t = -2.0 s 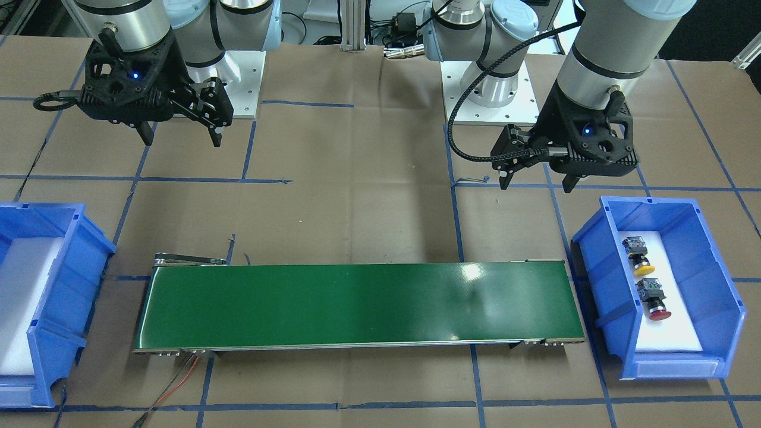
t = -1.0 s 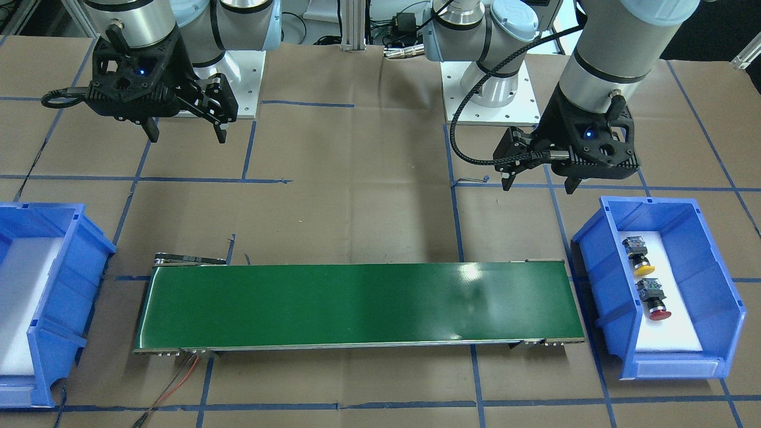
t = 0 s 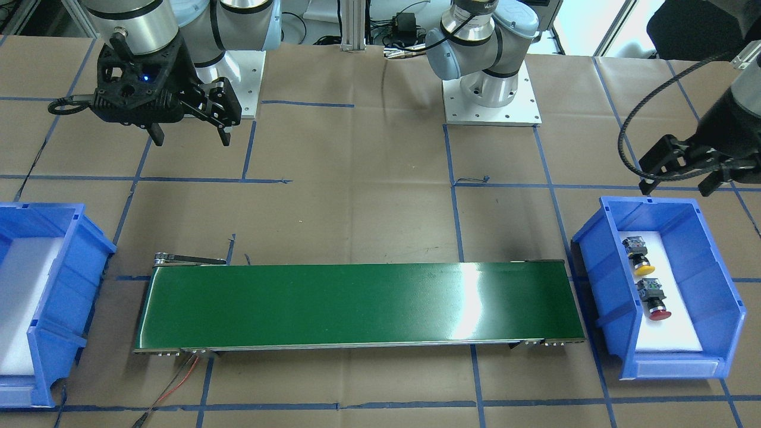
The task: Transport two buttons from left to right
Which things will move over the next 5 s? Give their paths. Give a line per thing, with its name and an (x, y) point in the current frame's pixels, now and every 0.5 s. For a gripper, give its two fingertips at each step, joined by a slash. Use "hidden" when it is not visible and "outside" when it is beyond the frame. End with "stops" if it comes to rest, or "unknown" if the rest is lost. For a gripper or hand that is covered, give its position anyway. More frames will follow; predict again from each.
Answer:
yellow push button: (639, 256) (639, 256) (639, 256) (639, 256) (639, 256) (640, 256) (642, 256) (646, 254) (662, 241) (658, 242) (646, 248)
robot's left gripper: (699, 193)/(644, 192) (737, 187)/(686, 184) (716, 214)/(669, 211) (688, 240)/(645, 238) (663, 248)/(623, 246) (659, 253)/(620, 252) (655, 254)/(619, 254) (645, 256)/(629, 256) (660, 245)/(642, 245) (691, 224)/(671, 223) (701, 227)/(678, 223)

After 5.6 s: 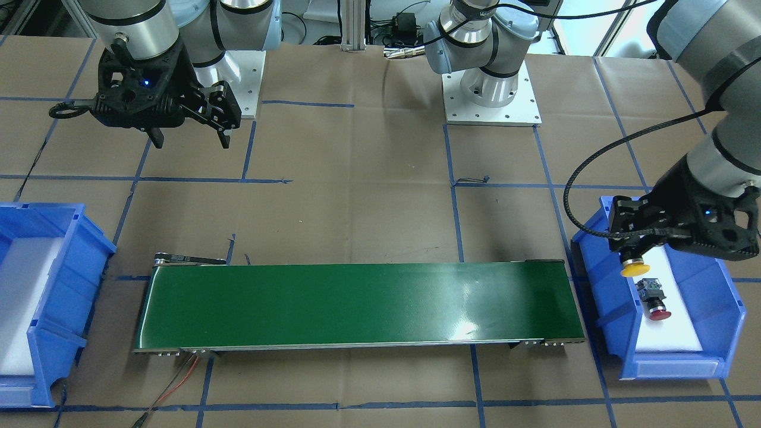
yellow push button: (631, 256) (569, 282) (532, 295) (515, 298) (498, 301) (485, 301) (473, 301) (462, 301) (452, 301) (441, 302) (430, 302)
robot's left gripper: (633, 250)/(609, 246) (563, 276)/(540, 273) (530, 295)/(510, 292) (517, 299)/(497, 296) (538, 290)/(492, 283) (586, 258)/(528, 250) (668, 260)/(605, 252) (734, 254)/(675, 246) (738, 276)/(686, 269) (712, 301)/(664, 296) (683, 306)/(639, 303)

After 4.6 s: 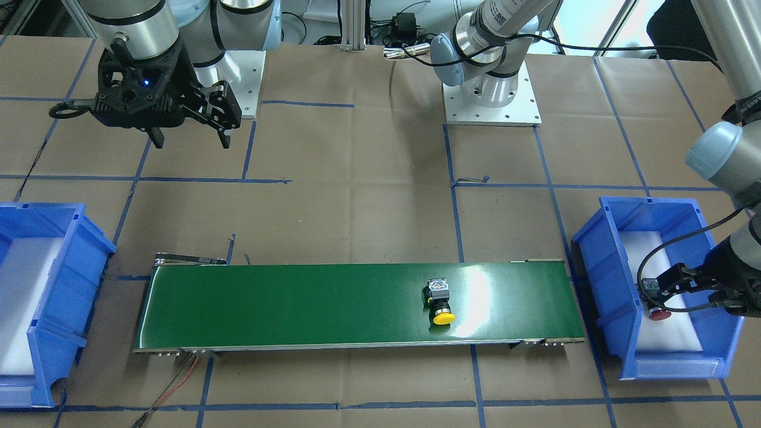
yellow push button: (440, 302) (428, 302) (417, 302) (405, 302) (394, 303) (382, 303) (370, 303) (358, 304) (346, 304) (334, 304) (321, 304)
red push button: (653, 298) (653, 298) (653, 298) (657, 294) (667, 285) (671, 268) (674, 251) (625, 264) (576, 277) (556, 285) (547, 291)
robot's left gripper: (708, 302)/(661, 298) (679, 306)/(636, 303) (675, 307)/(632, 304) (665, 307)/(644, 306) (675, 294)/(660, 293) (705, 257)/(688, 256) (678, 258)/(660, 257) (605, 267)/(587, 266) (575, 280)/(558, 279) (556, 301)/(540, 301) (556, 304)/(539, 303)

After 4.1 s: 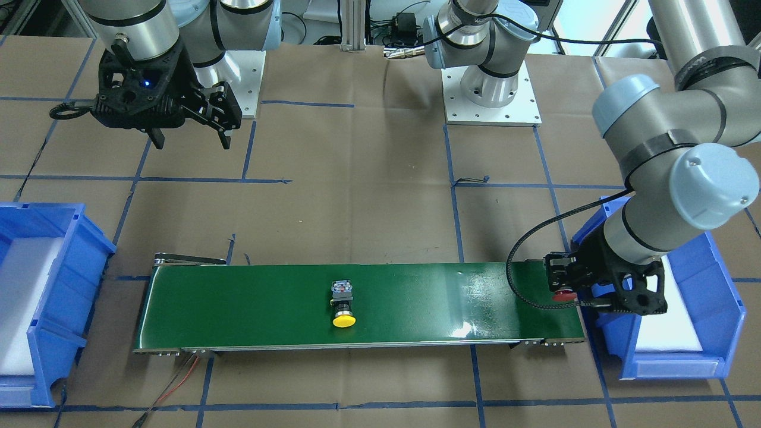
yellow push button: (342, 304) (330, 304) (317, 304) (305, 304) (292, 305) (280, 306) (266, 306) (254, 306) (247, 306) (239, 306) (233, 306)
red push button: (562, 281) (553, 287) (544, 293) (534, 298) (521, 298) (508, 298) (496, 298) (486, 298) (475, 299) (463, 299) (452, 300)
robot's left gripper: (569, 286)/(553, 286) (555, 303)/(539, 303) (555, 304)/(539, 303) (585, 299)/(538, 298) (596, 257)/(541, 255) (566, 206)/(509, 203) (560, 193)/(505, 189) stops
robot's right gripper: (226, 146)/(165, 146) (226, 146)/(166, 146) (226, 146)/(166, 146) (226, 146)/(166, 146) (228, 166)/(169, 166) (230, 219)/(172, 219) (242, 254)/(187, 256) (251, 280)/(199, 281) (256, 298)/(206, 300) (257, 302)/(210, 303) (230, 303)/(208, 304)

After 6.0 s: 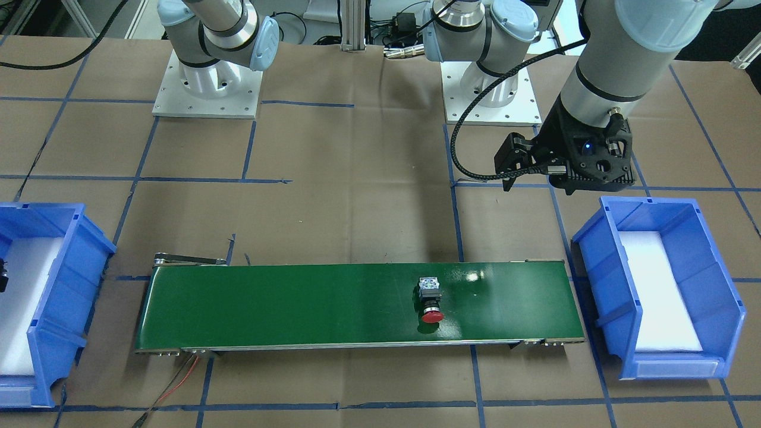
red push button: (430, 300) (420, 300) (409, 300) (398, 301) (386, 301) (374, 301) (362, 301) (350, 301) (338, 302) (325, 302) (313, 302)
robot's right gripper: (5, 285)/outside outside (31, 275)/(9, 274) (43, 271)/(23, 268) (49, 266)/(27, 264) (45, 267)/outside (0, 258)/outside (66, 261)/(0, 256) (180, 260)/(116, 254) (202, 260)/(138, 255) (205, 265)/(143, 261)

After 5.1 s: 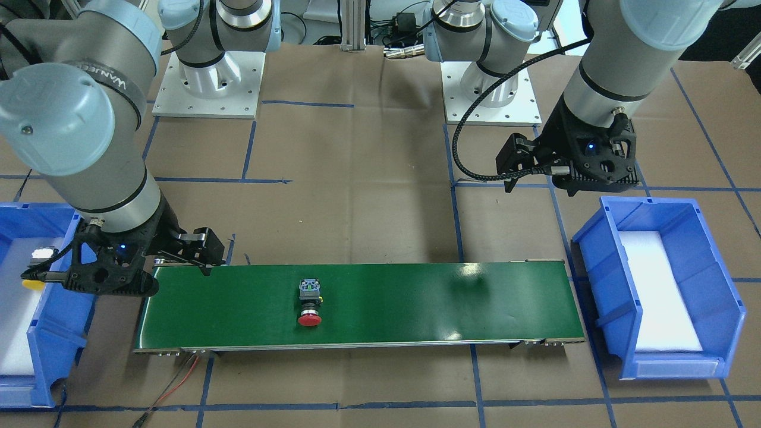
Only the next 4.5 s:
red push button: (309, 302) (297, 303) (285, 303) (273, 303) (260, 304) (247, 304) (228, 302) (210, 300) (155, 300) (33, 307)
robot's right gripper: (206, 269)/(144, 264) (206, 275)/(146, 271) (215, 279)/(156, 275) (243, 277)/(188, 275) (249, 284)/(196, 282) (256, 304)/(205, 302) (259, 308)/(213, 306) (236, 299)/(212, 297) (186, 297)/(162, 295) (39, 304)/(11, 304)

